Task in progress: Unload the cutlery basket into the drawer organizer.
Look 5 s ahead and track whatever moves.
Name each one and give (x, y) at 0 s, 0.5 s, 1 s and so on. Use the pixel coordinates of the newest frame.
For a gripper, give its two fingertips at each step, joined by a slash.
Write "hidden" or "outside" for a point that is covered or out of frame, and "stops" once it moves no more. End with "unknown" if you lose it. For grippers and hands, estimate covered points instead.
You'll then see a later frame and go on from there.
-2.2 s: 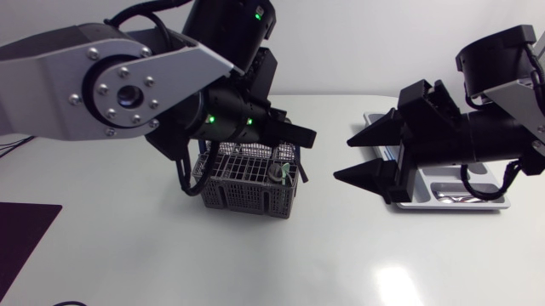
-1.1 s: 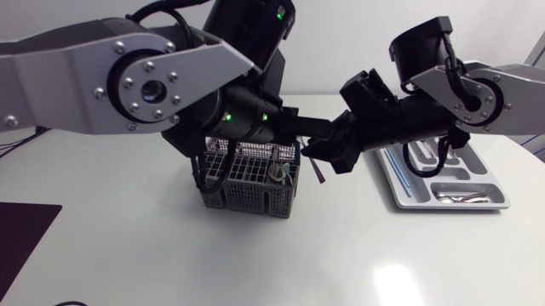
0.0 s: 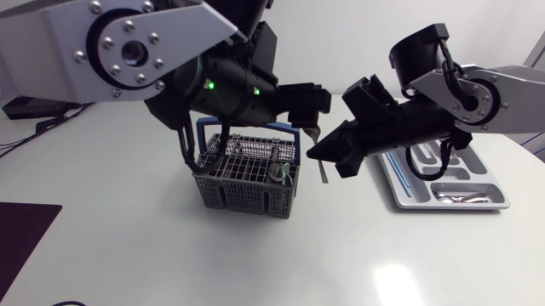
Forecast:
small metal spoon: (318, 152) (369, 145) (404, 154) (439, 162) (464, 170) (474, 180) (474, 190) (465, 196) (463, 196) (463, 196) hidden
robot's left gripper: (274, 124)/(314, 125) (265, 128)/(313, 120) (263, 175)/(307, 163) (271, 189)/(314, 175) (274, 188)/(311, 173) (275, 189)/(307, 174) (273, 188)/(303, 175) (277, 183)/(300, 172) (283, 184)/(300, 175) (286, 182)/(295, 178) (288, 181)/(290, 180)
robot's right gripper: (307, 156)/(307, 156) (357, 153)/(357, 153) (399, 163)/(399, 163) (439, 164)/(439, 164) (455, 174)/(455, 174) (461, 184)/(461, 184) (463, 195)/(464, 190) (459, 210)/(465, 182) (439, 220)/(446, 187) (424, 221)/(431, 187) (418, 224)/(424, 190)

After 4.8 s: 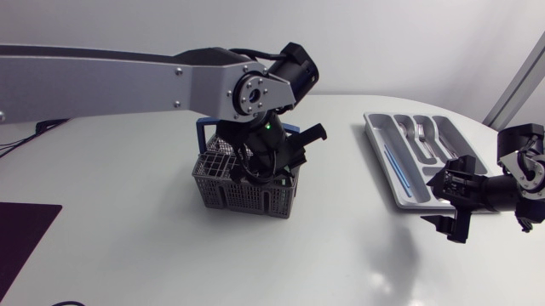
small metal spoon: (275, 183) (275, 183) (274, 179) (273, 176) (273, 167) (277, 160) (282, 154) (307, 172) (311, 173) (313, 173) (318, 171)
robot's left gripper: (287, 181)/(291, 179) (289, 181)/(290, 180) (288, 179)/(288, 179) (287, 174)/(287, 174) (287, 164)/(288, 163) (286, 144)/(286, 144) (285, 141)/(285, 141) (304, 158)/(304, 158) (309, 162)/(309, 161) (309, 160)/(309, 160) (296, 163)/(323, 142)
robot's right gripper: (420, 221)/(426, 187) (413, 225)/(418, 191) (377, 227)/(383, 191) (353, 226)/(361, 191) (344, 227)/(352, 192) (337, 223)/(346, 188) (328, 203)/(340, 168) (309, 187)/(324, 156) (304, 179)/(310, 166) (302, 176)/(302, 175) (309, 178)/(309, 178)

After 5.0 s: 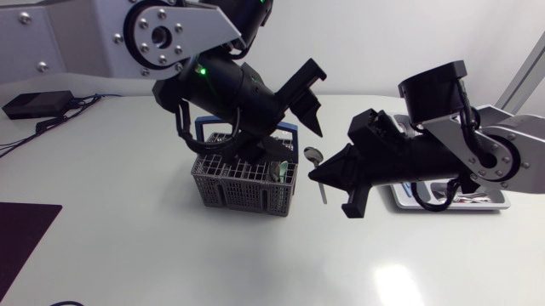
small metal spoon: (318, 171) (362, 173) (423, 170) (453, 177) (470, 182) (462, 194) stops
robot's left gripper: (296, 163)/(323, 142) (262, 152)/(298, 118) (243, 157)/(280, 131) (231, 168)/(270, 149) (221, 172)/(261, 161) (213, 174)/(254, 168) (204, 177)/(244, 174) (197, 184)/(237, 187) (187, 186)/(225, 195) (176, 183)/(213, 194) (164, 187)/(202, 200)
robot's right gripper: (309, 178)/(309, 178) (352, 179)/(352, 179) (410, 175)/(410, 175) (442, 181)/(442, 181) (459, 187)/(459, 186) (449, 191)/(453, 167) (378, 179)/(391, 155) (315, 175)/(336, 157) (282, 173)/(306, 161) (271, 170)/(285, 165) (270, 174)/(279, 170)

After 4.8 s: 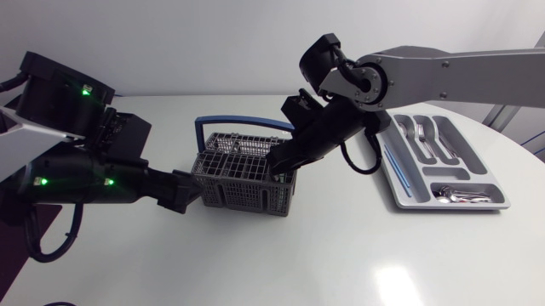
small metal spoon: (275, 184) (275, 184) (274, 184) (283, 170) (292, 155) (310, 143) (364, 146) (412, 156) (444, 167) (459, 181) (469, 193)
robot's left gripper: (168, 186)/(206, 197) (159, 186)/(198, 199) (160, 190)/(198, 204) (155, 184)/(194, 198) (141, 188)/(182, 202) (126, 186)/(169, 198) (107, 182)/(151, 190) (84, 189)/(129, 192) (73, 192)/(119, 193) stops
robot's right gripper: (271, 175)/(283, 171) (270, 179)/(276, 176) (273, 176)/(273, 176) (270, 165)/(270, 165) (277, 144)/(277, 144) (315, 137)/(315, 137) (371, 141)/(371, 141) (420, 152)/(420, 152) (447, 164)/(447, 164) (468, 171)/(468, 171) (478, 180)/(478, 180)

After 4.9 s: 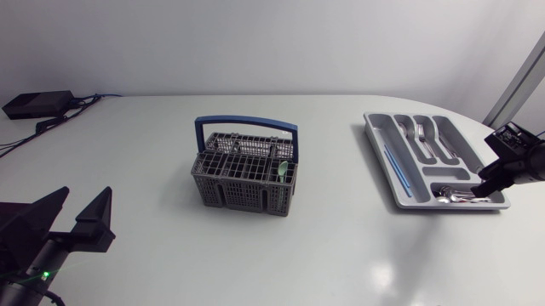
robot's right gripper: (478, 178)/(478, 178) (476, 192)/(476, 192) (462, 200)/(485, 185) (428, 174)/(460, 151) (364, 182)/(384, 146) (328, 200)/(331, 152) (308, 195)/(298, 151) (292, 180)/(280, 152) (290, 177)/(281, 162) (290, 167)/(280, 153) (290, 171)/(281, 159)

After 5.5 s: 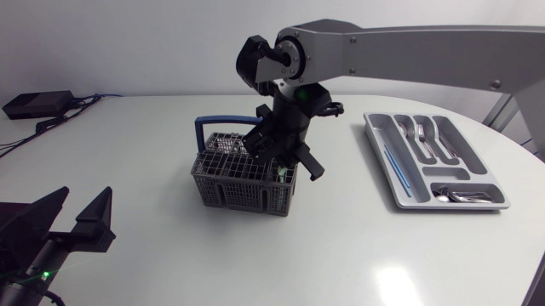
mint green plastic spoon: (281, 183) (281, 183) (281, 182) (284, 166) (286, 151) (298, 142) (343, 159) (388, 176) (425, 181) (456, 179) (488, 176)
robot's right gripper: (285, 169)/(283, 167) (285, 169)/(285, 169) (284, 166)/(284, 166) (286, 154)/(286, 154) (294, 136)/(294, 136) (298, 119)/(298, 119) (339, 137)/(339, 137) (396, 162)/(396, 162) (440, 164)/(440, 164) (477, 162)/(477, 162) (493, 163)/(493, 163)

